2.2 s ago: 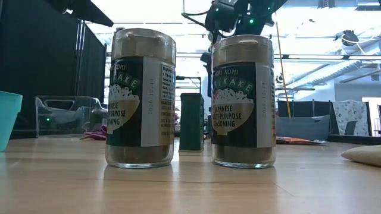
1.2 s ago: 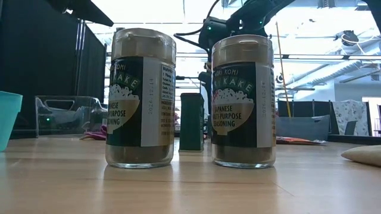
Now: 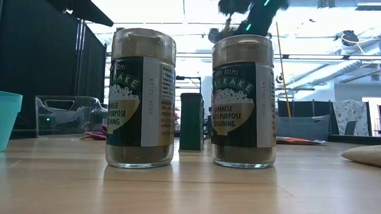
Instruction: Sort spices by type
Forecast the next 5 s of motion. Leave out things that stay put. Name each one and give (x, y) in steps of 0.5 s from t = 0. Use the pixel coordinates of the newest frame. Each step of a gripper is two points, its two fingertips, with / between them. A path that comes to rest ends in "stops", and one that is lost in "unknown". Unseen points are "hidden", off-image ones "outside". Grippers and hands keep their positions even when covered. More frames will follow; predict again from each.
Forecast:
robot's right gripper: (227, 77)/(238, 81) (294, 2)/(298, 23) outside outside outside outside outside outside outside outside outside

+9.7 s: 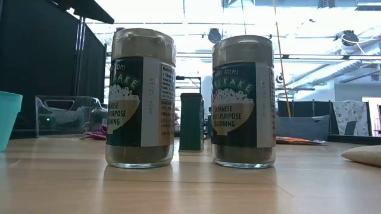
robot's right gripper: outside outside outside outside (361, 45)/(362, 56) (348, 43)/(350, 54) (322, 38)/(325, 48) (292, 33)/(297, 42) (266, 21)/(271, 30) (261, 21)/(267, 29) (259, 31)/(265, 36)

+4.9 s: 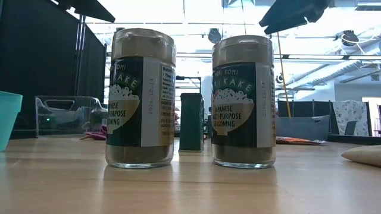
robot's left gripper: (116, 18)/(116, 18) (117, 16)/(117, 16) (135, 1)/(135, 1) outside (181, 20)/(181, 20) (206, 40)/(207, 40) (205, 51)/(205, 51) (203, 53)/(204, 52) (203, 53)/(204, 53) (203, 75)/(204, 75) (203, 80)/(203, 79)
robot's right gripper: (260, 26)/(266, 33) (256, 34)/(257, 39) (249, 24)/(255, 18) (255, 3)/(264, 5) (267, 30)/(279, 36) (264, 42)/(277, 48) (262, 51)/(275, 54) (262, 53)/(275, 55) (280, 65)/(291, 63) stops

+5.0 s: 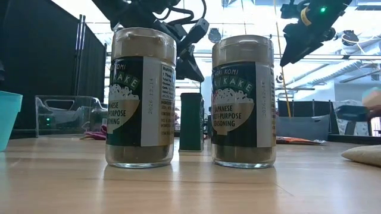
robot's left gripper: (203, 80)/(203, 79) (195, 88)/(203, 83) (186, 94)/(200, 85) (186, 100)/(201, 92) (188, 107)/(203, 99) (182, 112)/(197, 106) (185, 113)/(199, 107) (190, 112)/(202, 106) (190, 111)/(200, 107) (183, 96)/(194, 88) (175, 84)/(189, 76)
robot's right gripper: (282, 66)/(292, 63) (292, 61)/(304, 59) (292, 60)/(304, 59) (292, 60)/(304, 59) (290, 60)/(302, 59) (290, 60)/(302, 59) (290, 59)/(302, 59) stops

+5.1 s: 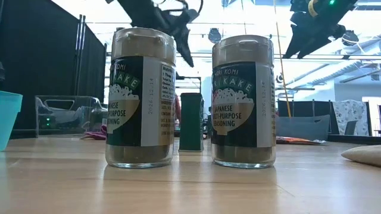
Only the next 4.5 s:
robot's left gripper: (179, 75)/(193, 66) (192, 73)/(206, 66) (194, 78)/(208, 76) (194, 80)/(207, 79) (194, 82)/(207, 80) (197, 79)/(217, 76) (201, 77)/(220, 74) (200, 78)/(220, 74) (191, 91)/(211, 89) (185, 103)/(204, 104)

